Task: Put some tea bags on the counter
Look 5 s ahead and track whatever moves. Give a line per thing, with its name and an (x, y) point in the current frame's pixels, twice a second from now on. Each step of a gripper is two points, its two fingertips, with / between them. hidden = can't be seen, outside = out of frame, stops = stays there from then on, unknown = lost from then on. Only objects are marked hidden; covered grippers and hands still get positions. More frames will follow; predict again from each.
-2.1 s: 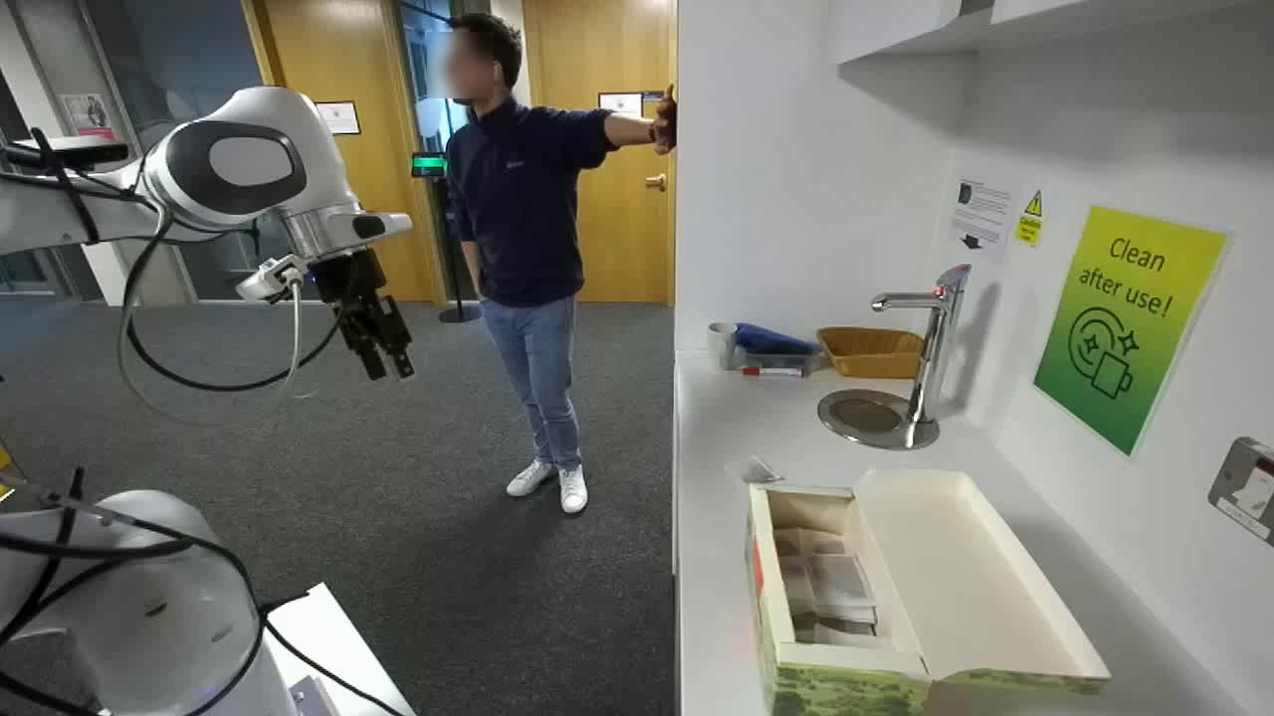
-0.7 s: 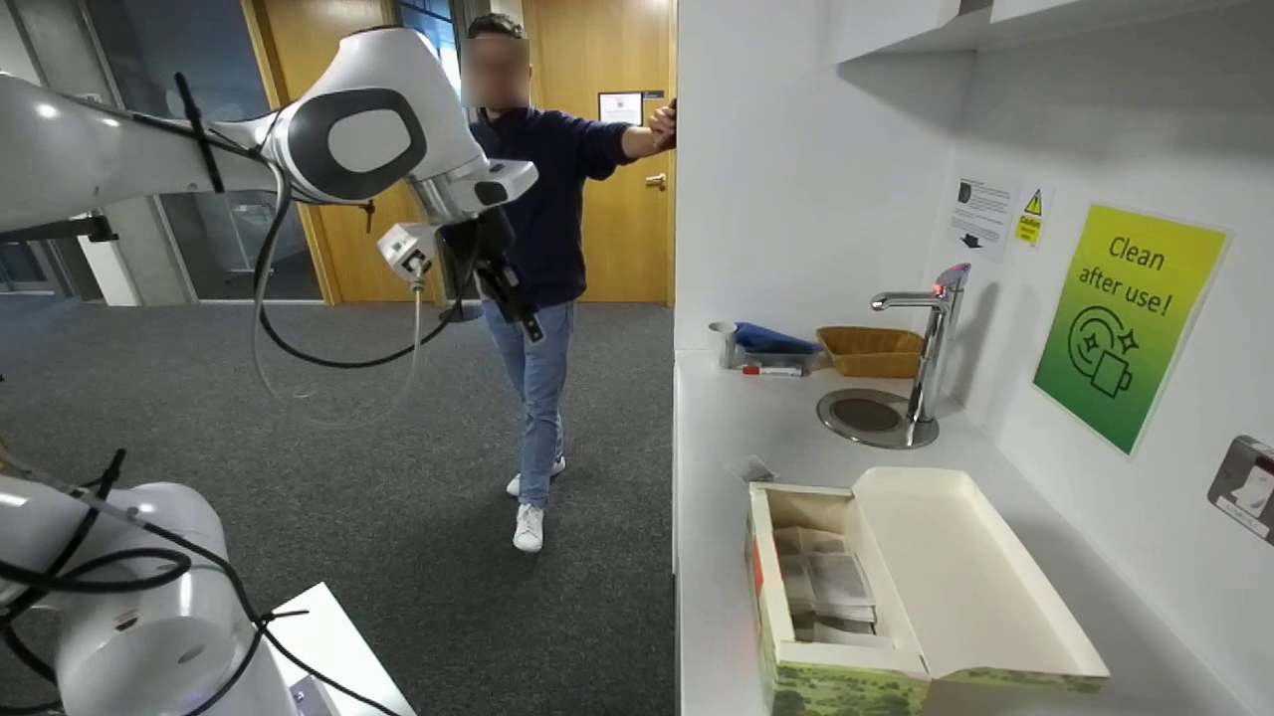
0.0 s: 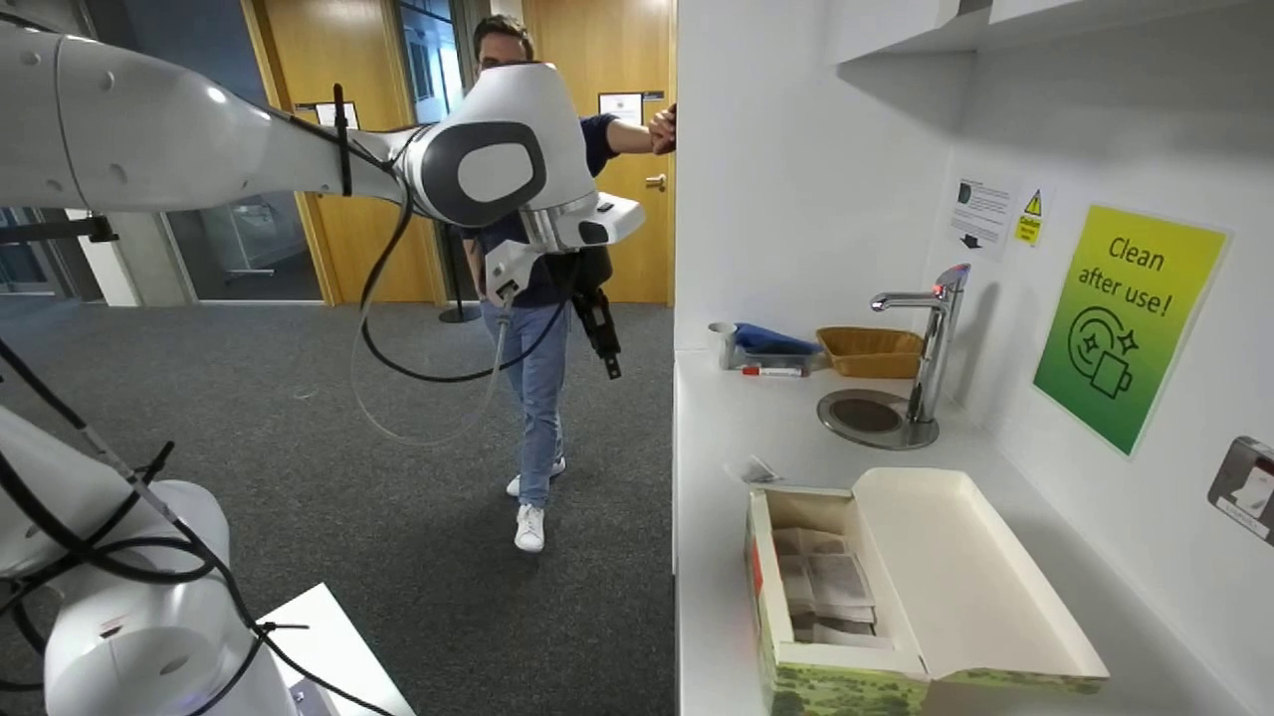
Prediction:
gripper: (618, 377)/(603, 348) (623, 382)/(609, 351) (649, 394)/(636, 360) (728, 434)/(718, 394) (791, 477)/(780, 435) (823, 511)/(811, 467) (823, 512)/(811, 467) (819, 537)/(807, 492) (825, 566)/(814, 520) (840, 588)/(828, 541) (840, 596)/(828, 549)

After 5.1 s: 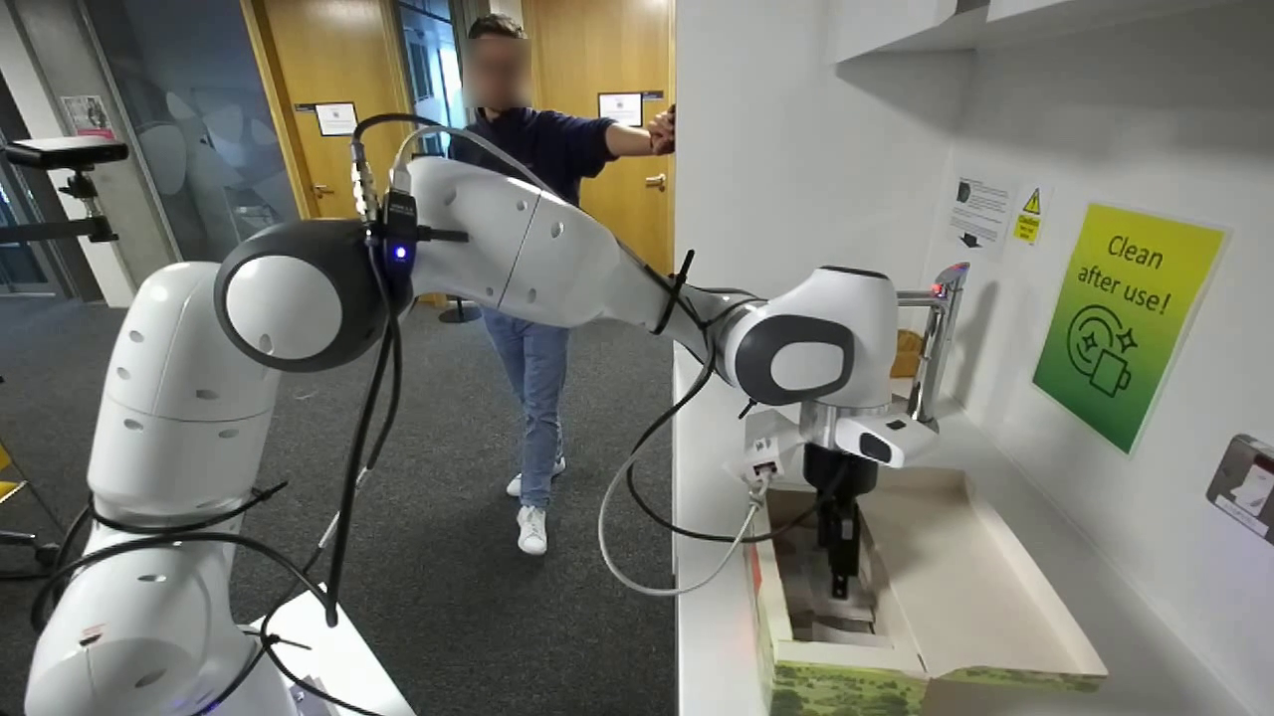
gripper: (839, 596)/(828, 549) (838, 599)/(826, 552) (837, 599)/(825, 552) (836, 603)/(824, 556) (836, 606)/(824, 560) (833, 598)/(827, 574) (834, 587)/(832, 577) (839, 572)/(836, 562) (841, 575)/(835, 552) (841, 577)/(834, 548) (837, 564)/(837, 562)

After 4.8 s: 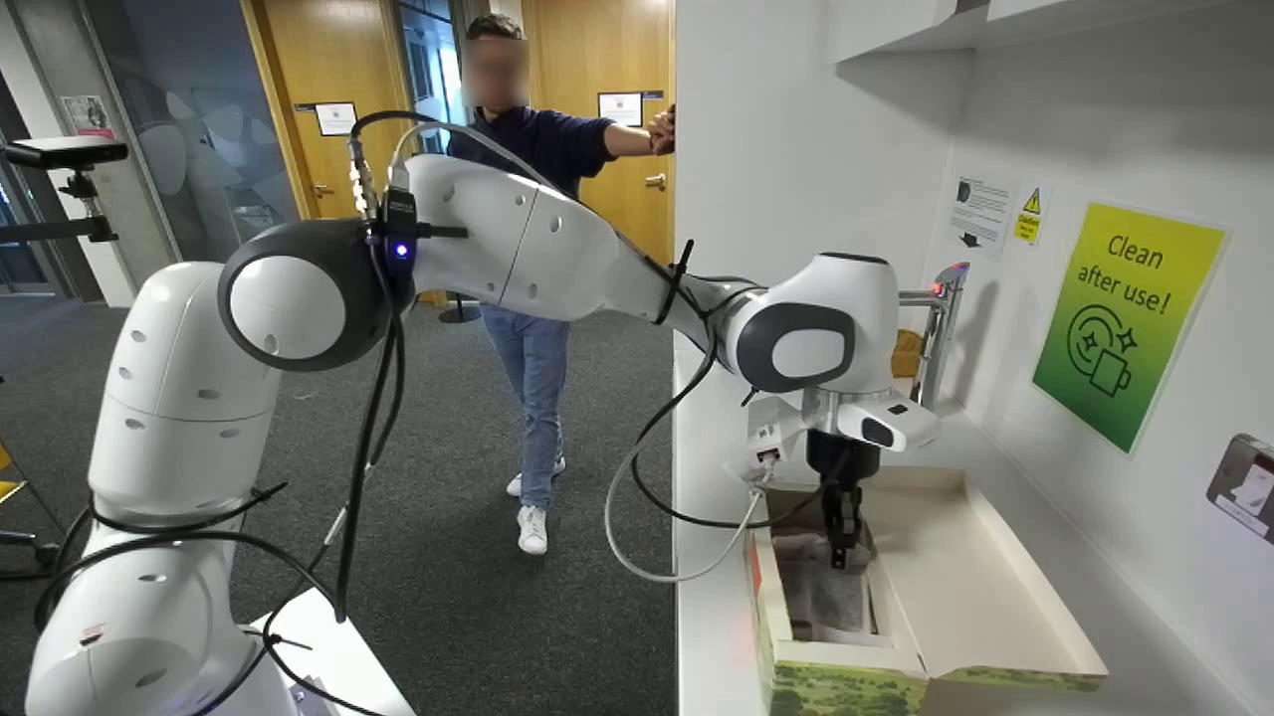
tea bag: (826, 555) (830, 541) (828, 505) (802, 449) (766, 415) (754, 434) (770, 472) (767, 480) (759, 477) (747, 481) (734, 490)
gripper: (839, 570)/(835, 558) (839, 545)/(838, 543) (842, 504)/(841, 502) (815, 451)/(815, 449) (774, 416)/(773, 414) (760, 435)/(760, 434) (780, 483)/(779, 482) (783, 497)/(783, 496) (768, 476)/(767, 475) (766, 477)/(761, 467) (785, 466)/(772, 440)

